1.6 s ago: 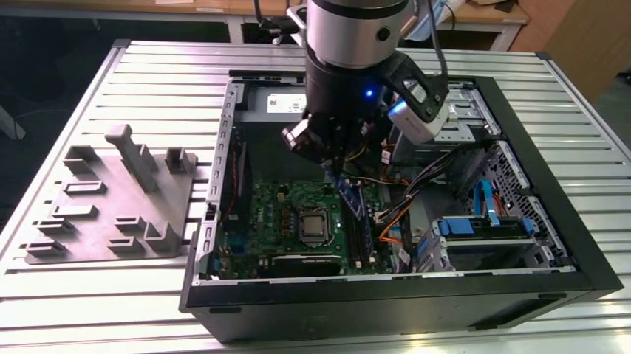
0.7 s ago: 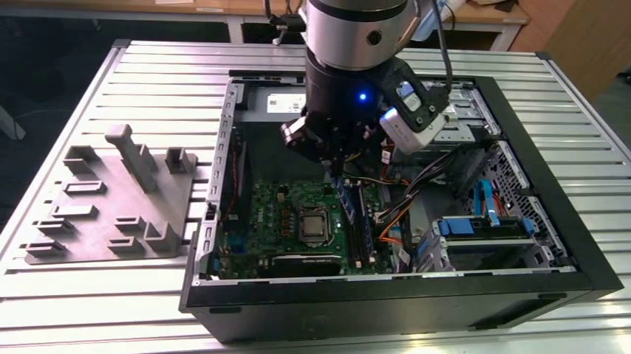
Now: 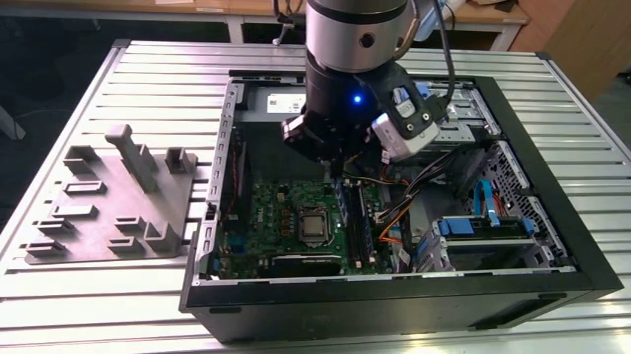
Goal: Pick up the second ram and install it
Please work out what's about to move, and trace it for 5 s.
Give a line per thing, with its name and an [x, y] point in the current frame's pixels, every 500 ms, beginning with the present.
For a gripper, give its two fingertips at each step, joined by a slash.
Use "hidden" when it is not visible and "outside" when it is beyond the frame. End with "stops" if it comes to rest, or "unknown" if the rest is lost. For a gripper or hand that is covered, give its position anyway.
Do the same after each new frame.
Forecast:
RAM stick: [340, 199] [339, 200] [338, 201] [338, 202] [341, 204] [345, 206] [349, 208] [352, 210] [355, 213] [358, 215] [361, 218]
gripper: [336, 177]/[335, 177] [336, 178]/[335, 178] [336, 178]/[335, 178] [337, 184]/[336, 184] [338, 187]/[337, 187] [339, 187]/[338, 187] [341, 188]/[340, 188] [350, 189]/[348, 189] [354, 191]/[353, 191] [353, 194]/[352, 194] [355, 197]/[354, 197]

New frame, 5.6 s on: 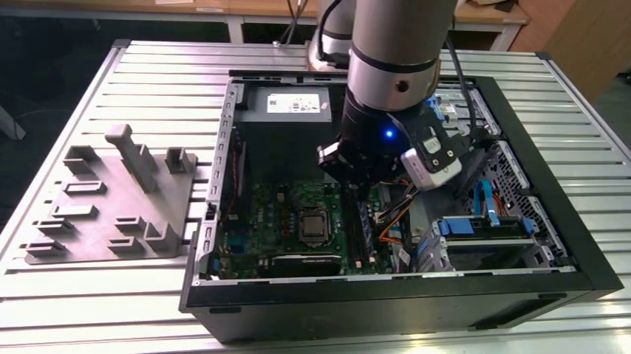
gripper: [362, 199]/[361, 199] [362, 202]/[361, 202] [362, 205]/[360, 205] [360, 208]/[359, 208] [357, 209]/[356, 209] stops

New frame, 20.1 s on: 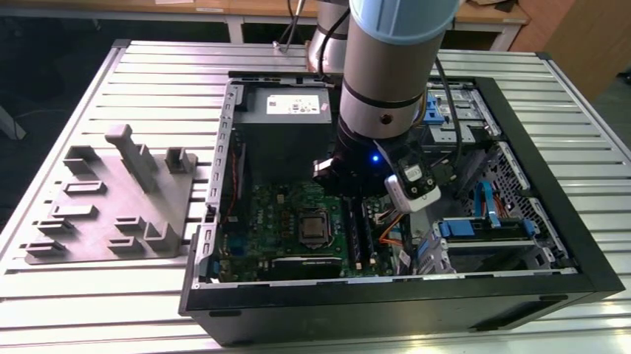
gripper: [356, 209]/[356, 209] [356, 209]/[356, 209] [356, 207]/[355, 207] [355, 203]/[354, 203] [354, 199]/[354, 199] [353, 196]/[353, 196] [353, 192]/[352, 192] stops

